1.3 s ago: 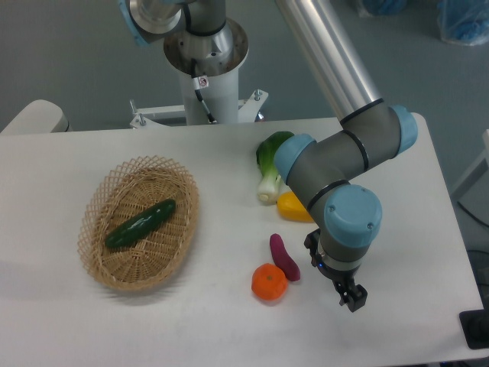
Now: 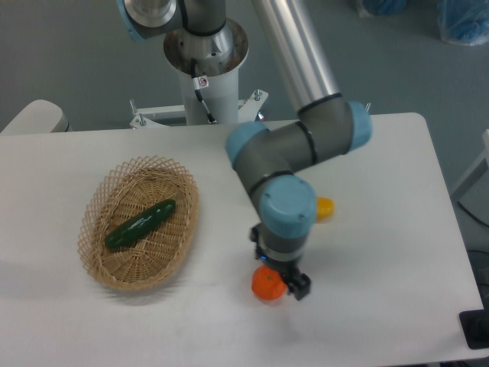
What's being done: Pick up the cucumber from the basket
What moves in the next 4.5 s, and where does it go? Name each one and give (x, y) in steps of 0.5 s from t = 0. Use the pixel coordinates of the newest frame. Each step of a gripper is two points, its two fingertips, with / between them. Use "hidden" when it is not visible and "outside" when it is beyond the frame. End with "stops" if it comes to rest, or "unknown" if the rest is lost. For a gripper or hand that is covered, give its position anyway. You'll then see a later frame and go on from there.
dark green cucumber: (141, 224) (141, 224) (141, 224) (141, 224) (141, 225) (142, 229) (155, 238) (187, 256) (254, 274) (306, 294)
gripper: (295, 291)/(268, 256) (223, 256)/(197, 224) (180, 230)/(153, 201) (158, 238)/(129, 213) (157, 239)/(128, 216) (144, 235)/(137, 230) (153, 239)/(145, 233) (190, 262)/(181, 257) (245, 281)/(236, 274) (313, 298)/(304, 291)

